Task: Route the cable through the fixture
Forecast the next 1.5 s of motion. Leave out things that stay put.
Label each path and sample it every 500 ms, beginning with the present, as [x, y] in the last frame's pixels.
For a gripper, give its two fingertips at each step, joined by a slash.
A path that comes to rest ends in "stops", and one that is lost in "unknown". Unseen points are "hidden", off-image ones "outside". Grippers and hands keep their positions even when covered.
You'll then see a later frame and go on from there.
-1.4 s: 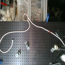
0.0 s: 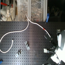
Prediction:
robot's right gripper: [53, 29]/[54, 29] [50, 30]/[51, 29] [51, 29]/[52, 29] [52, 29]/[52, 29]

